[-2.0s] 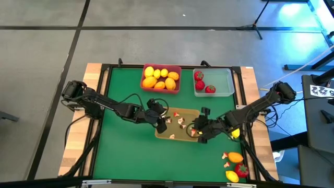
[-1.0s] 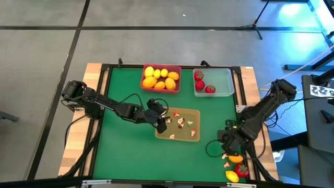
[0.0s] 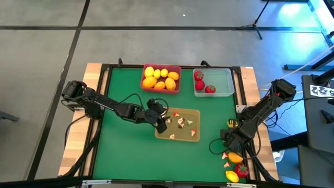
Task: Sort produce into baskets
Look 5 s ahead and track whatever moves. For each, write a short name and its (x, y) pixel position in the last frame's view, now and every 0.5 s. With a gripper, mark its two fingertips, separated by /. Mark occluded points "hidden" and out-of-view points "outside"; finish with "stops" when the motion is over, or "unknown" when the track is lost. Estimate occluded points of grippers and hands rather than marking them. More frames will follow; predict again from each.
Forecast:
green-capped mushroom: hidden (208, 130) (198, 127) (190, 127) (189, 127) (189, 127) (189, 127) (193, 127) stops
small yellow lemon: (232, 125) (233, 126) (234, 127) (235, 128) hidden hidden (235, 127) (235, 127) (235, 127) (233, 123) (219, 113)
robot's right gripper: (231, 138)/(231, 136) (220, 135)/(220, 135) (196, 126)/(196, 124) (195, 131)/(194, 123) (220, 131)/(222, 121) (231, 130)/(236, 119) (229, 130)/(236, 119) (232, 133)/(238, 121) (233, 133)/(236, 123) (234, 128)/(236, 121) (219, 119)/(221, 111)

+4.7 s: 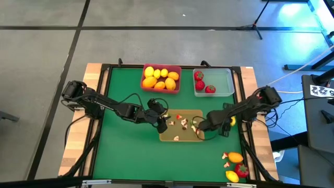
small yellow lemon: (232, 121) (209, 107) (187, 90) (179, 79) (172, 74) (168, 74) stops
orange citrus fruit: (235, 157) (235, 157) (235, 157) (235, 157) (235, 157) (235, 157) (235, 157) hidden hidden hidden (214, 127)
robot's left gripper: (168, 110)/(171, 117) (168, 109)/(171, 117) (167, 108)/(171, 115) (166, 102)/(170, 109) (166, 99)/(170, 106) (166, 102)/(170, 109) (166, 108)/(170, 115) (166, 109)/(170, 116) (166, 109)/(170, 116) (166, 108)/(170, 115) (168, 106)/(172, 115)
robot's right gripper: (230, 124)/(231, 116) (208, 112)/(210, 105) (185, 95)/(188, 88) (177, 79)/(182, 73) (174, 80)/(181, 70) (193, 99)/(197, 87) (217, 140)/(217, 128) (231, 160)/(232, 148) (236, 162)/(237, 150) (233, 158)/(234, 149) (222, 143)/(222, 136)

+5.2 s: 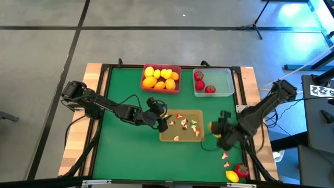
orange citrus fruit: (214, 127) (197, 105) (180, 83) (168, 73) (165, 72) (165, 73) (163, 75) (160, 78) stops
robot's left gripper: (167, 105)/(172, 115) (163, 100)/(168, 110) (157, 90)/(162, 100) (156, 85)/(161, 96) (155, 87)/(160, 97) (154, 87)/(160, 97) (154, 87)/(159, 97) (154, 88)/(160, 98) (155, 93)/(160, 103) (156, 105)/(161, 115) (157, 108)/(162, 117)
robot's right gripper: (214, 132)/(215, 125) (195, 102)/(198, 96) (176, 84)/(178, 78) (164, 75)/(167, 71) (163, 75)/(166, 70) (163, 74)/(167, 70) (163, 80)/(169, 71) (188, 98)/(191, 87) (212, 127)/(216, 115) (222, 149)/(226, 137) (224, 156)/(227, 149)

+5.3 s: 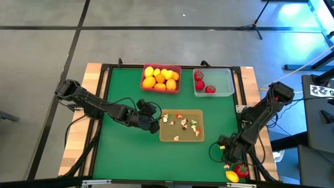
pink-capped mushroom: (226, 166) (226, 166) hidden hidden hidden (222, 157) (201, 133) (189, 132) stops
robot's right gripper: (226, 155)/(228, 151) (228, 159)/(230, 155) (227, 168)/(228, 164) (227, 166)/(229, 162) (228, 164)/(229, 164) (223, 156)/(223, 156) (200, 130)/(200, 129) (201, 134)/(202, 128) (226, 155)/(226, 147) (236, 161)/(238, 153) (236, 162)/(238, 155)

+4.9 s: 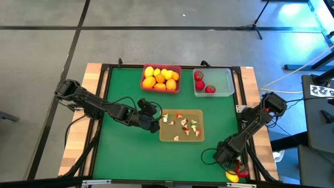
red-capped mushroom: (239, 159) (241, 159) hidden hidden (205, 126) (185, 129) (184, 134) stops
robot's right gripper: (236, 161)/(239, 154) (239, 161)/(240, 156) (240, 157)/(240, 157) (227, 145)/(227, 144) (202, 129)/(202, 128) (193, 128)/(194, 121) (209, 153)/(208, 142) (231, 168)/(232, 156) (235, 179)/(235, 167) (232, 178)/(232, 166) (230, 167)/(230, 163)

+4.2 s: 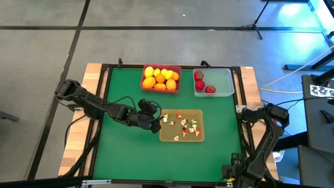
large yellow lemon: hidden hidden hidden (220, 166) (220, 165) (220, 160) (218, 143) (207, 117) (189, 97) (181, 79) (178, 76)
robot's right gripper: (235, 180)/(234, 168) (232, 174)/(232, 164) (231, 166)/(231, 162) (221, 171)/(221, 159) (220, 170)/(223, 157) (218, 164)/(219, 159) (217, 147)/(218, 141) (206, 119)/(207, 114) (187, 100)/(189, 95) (178, 79)/(181, 75) (177, 76)/(180, 73)

